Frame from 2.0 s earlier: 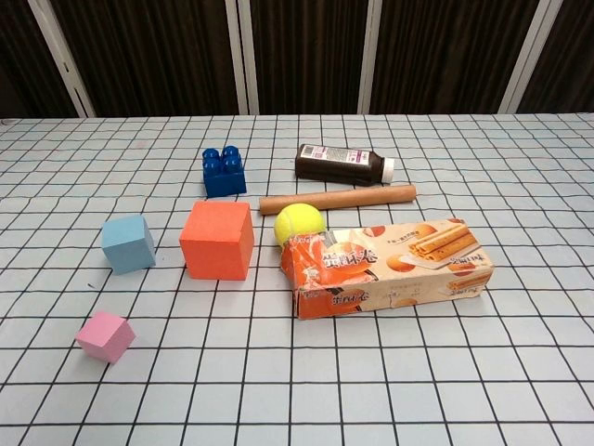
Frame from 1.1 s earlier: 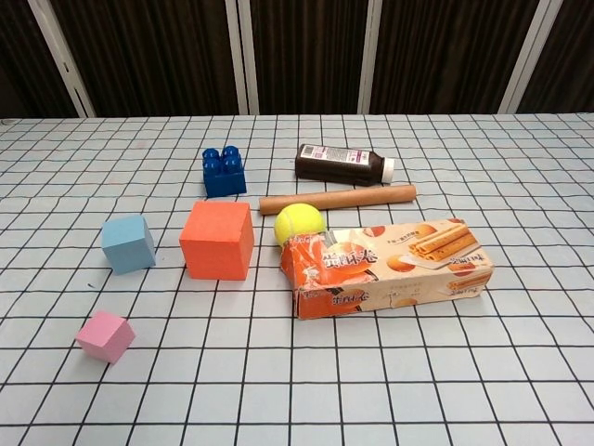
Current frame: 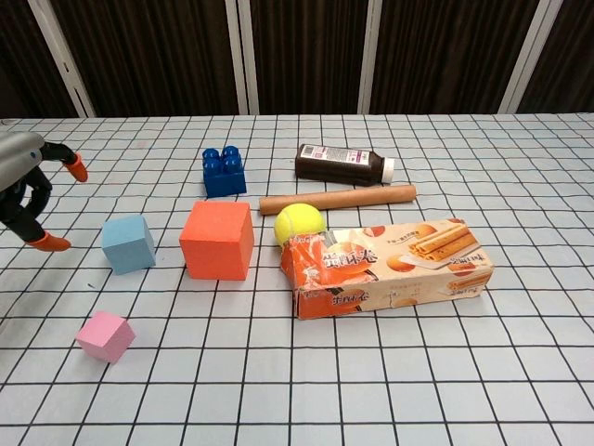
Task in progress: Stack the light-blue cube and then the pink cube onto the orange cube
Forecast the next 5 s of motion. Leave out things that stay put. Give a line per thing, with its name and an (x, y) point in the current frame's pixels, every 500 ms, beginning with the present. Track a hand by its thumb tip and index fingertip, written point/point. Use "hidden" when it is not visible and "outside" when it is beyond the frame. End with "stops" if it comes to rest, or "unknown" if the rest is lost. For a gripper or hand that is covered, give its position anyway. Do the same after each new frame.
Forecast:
light-blue cube: (129, 244) (129, 244) (129, 244) (127, 240) (122, 240) (122, 240) (122, 240) (122, 240) (122, 240) (121, 238) (125, 228)
robot hand with orange fingertips: (68, 245)/(84, 179) (108, 258)/(121, 201) (118, 259)/(126, 205) (115, 250)/(122, 196) (94, 242)/(105, 187) (104, 258)/(123, 202) (110, 257)/(131, 204) (113, 256)/(131, 212) (112, 255)/(129, 213) (113, 248)/(126, 212) (116, 237)/(129, 201)

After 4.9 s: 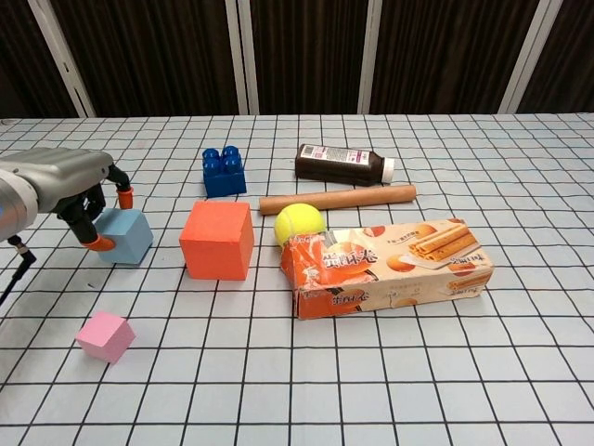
light-blue cube: (122, 236) (136, 197) (175, 189) (194, 194) (204, 200) (207, 202) (211, 201) (205, 197) (205, 199) (208, 202) (209, 202)
robot hand with orange fingertips: (113, 245)/(126, 209) (126, 205)/(141, 167) (166, 195)/(181, 158) (188, 201)/(201, 163) (201, 208)/(211, 170) (204, 211)/(214, 172) (208, 210)/(218, 171) (202, 205)/(212, 166) (202, 208)/(212, 168) (205, 211)/(216, 172) (205, 214)/(216, 172)

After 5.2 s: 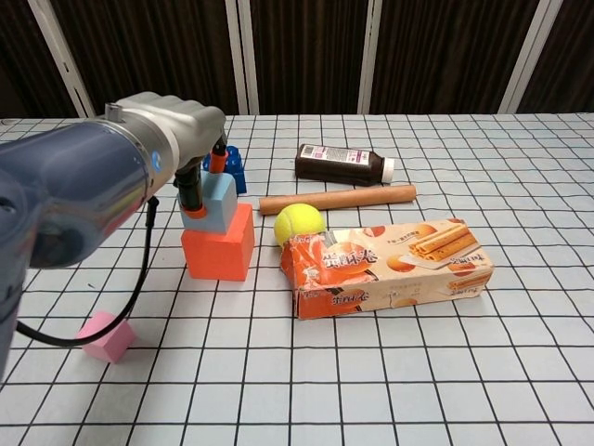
pink cube: (106, 336) (106, 336) (106, 336) (106, 336) (106, 336) (106, 336) (106, 336) (106, 336) (106, 336) (107, 334) (101, 314)
robot hand with orange fingertips: (203, 215)/(215, 173) (190, 214)/(216, 141) (108, 211)/(146, 126) (64, 261)/(108, 189) (70, 320)/(119, 257) (75, 357)/(127, 297) (81, 363)/(126, 313) (80, 357)/(117, 315) (84, 348)/(114, 314) (91, 345)/(118, 314) (87, 323)/(113, 292)

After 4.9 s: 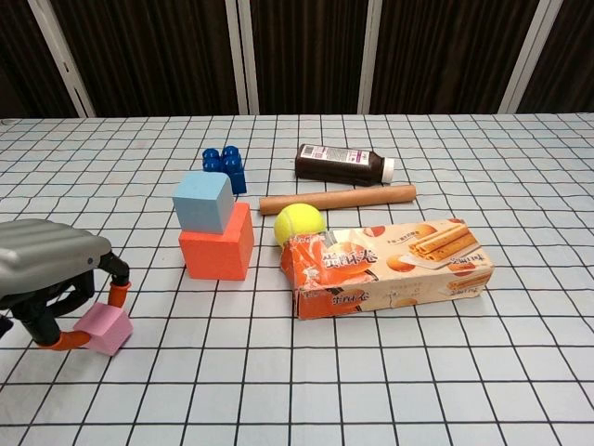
pink cube: (103, 329) (116, 241) (159, 155) (189, 154) (191, 163) (196, 171) stops
robot hand with orange fingertips: (89, 337)/(115, 308) (102, 250)/(125, 219) (148, 161)/(164, 132) (181, 159)/(192, 132) (183, 167)/(195, 141) (188, 175)/(199, 149) (189, 177)/(201, 150) (174, 171)/(194, 135) (136, 160)/(175, 98) (26, 173)/(37, 110) outside

